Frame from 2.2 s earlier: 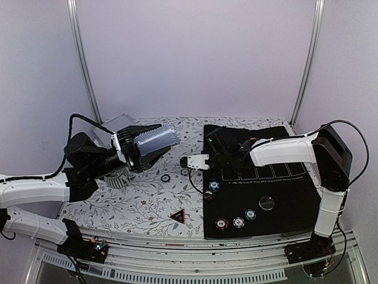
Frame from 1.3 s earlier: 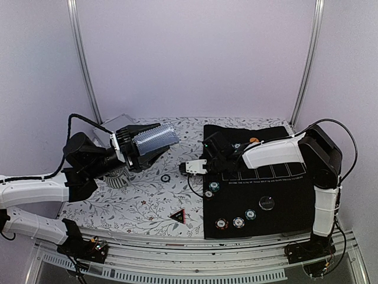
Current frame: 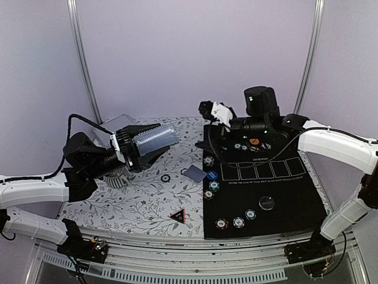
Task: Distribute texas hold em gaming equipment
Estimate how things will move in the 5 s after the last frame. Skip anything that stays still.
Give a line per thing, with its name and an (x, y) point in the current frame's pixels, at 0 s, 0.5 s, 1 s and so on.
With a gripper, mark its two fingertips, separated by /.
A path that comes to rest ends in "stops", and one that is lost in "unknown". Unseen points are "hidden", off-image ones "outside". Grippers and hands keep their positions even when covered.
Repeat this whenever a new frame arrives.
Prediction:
robot's right gripper: (197, 144)/(205, 117) (180, 113)/(188, 99) (162, 135)/(171, 125) (162, 140)/(173, 128) (170, 137)/(183, 123) (174, 134)/(180, 126) (176, 134)/(177, 131) (177, 132)/(177, 132) (176, 136)/(180, 132) (175, 141)/(181, 138) (175, 140)/(178, 139)

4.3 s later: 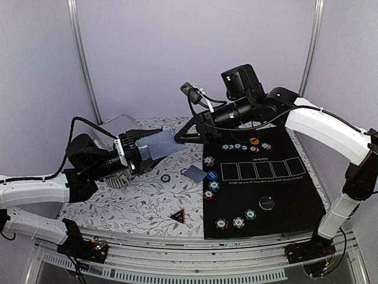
blue-backed playing card: (166, 144) (168, 142) (170, 140) (172, 138) (186, 117) (232, 101) (272, 126) (279, 137) (281, 142) stops
robot's right gripper: (176, 139)/(182, 135) (175, 140)/(178, 139) (180, 138)/(181, 137) (185, 135)/(185, 135) (200, 112)/(201, 112) (246, 103)/(246, 103) (279, 128)/(279, 129) (286, 137)/(286, 138) (289, 134)/(296, 148) (256, 97)/(271, 100) (184, 126)/(189, 119)

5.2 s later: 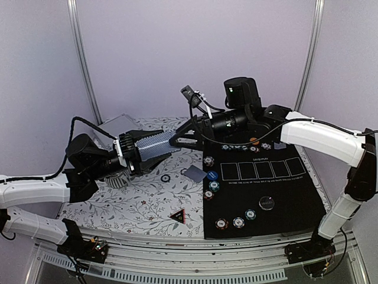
blue-backed playing card: hidden hidden (163, 147) (168, 144) (172, 143) (183, 144) (224, 158) (265, 172) (289, 186) (295, 199) (297, 203)
robot's right gripper: (170, 142)/(175, 135) (160, 143)/(169, 137) (167, 143)/(179, 135) (172, 140)/(180, 134) (177, 138)/(179, 136) (184, 134)/(184, 134) (214, 105)/(214, 105) (278, 159)/(278, 159) (300, 190)/(300, 190) (301, 186)/(311, 201) (309, 134)/(323, 154)

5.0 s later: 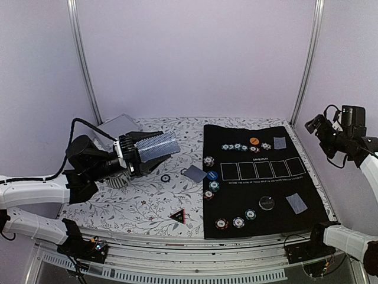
blue-backed playing card: hidden hidden hidden hidden hidden (168, 146) (172, 143) (180, 137) (197, 102) (195, 140) (192, 159)
robot's right gripper: (306, 124)/(320, 143) (210, 111)/(222, 108) (168, 143)/(177, 132) (161, 146)/(172, 137) (168, 146)/(181, 135) (172, 144)/(180, 136) (178, 140)/(179, 140) (185, 135)/(185, 134) (208, 92)/(208, 92) (201, 145)/(201, 145) (198, 160)/(198, 161)

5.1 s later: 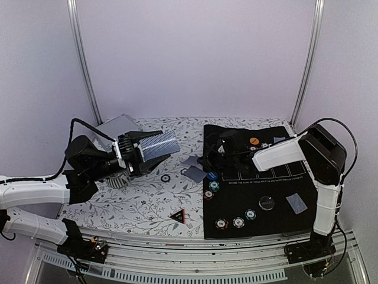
blue-backed playing card: (191, 161) (190, 169) stops
blue-backed playing card: hidden hidden hidden hidden hidden hidden (170, 143) (174, 141) (198, 124) (230, 96) (272, 114)
robot's right gripper: (198, 160)/(198, 161) (196, 158)/(200, 166) (178, 113)/(200, 111) (186, 109)/(196, 95) (165, 144)/(171, 135) (158, 144)/(166, 140) (166, 142)/(176, 138) (173, 139)/(175, 138) (181, 134)/(181, 134) (207, 97)/(207, 97) (279, 113)/(280, 113)

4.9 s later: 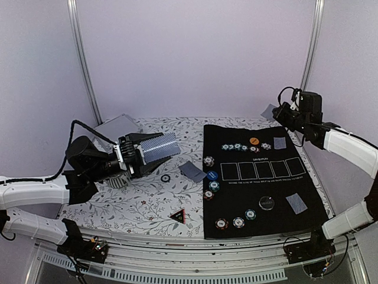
blue-backed playing card: (270, 112) (282, 130) (281, 133) (278, 141) (275, 145) stops
robot's right gripper: (274, 110)/(275, 111) (288, 126)/(289, 126) (286, 130)/(286, 130) (283, 137)/(283, 137) (281, 136)/(285, 145) (261, 97)/(272, 104) (188, 132)/(189, 124) (164, 147)/(168, 141) (166, 149)/(175, 142) (170, 148)/(179, 141) (173, 146)/(179, 141)

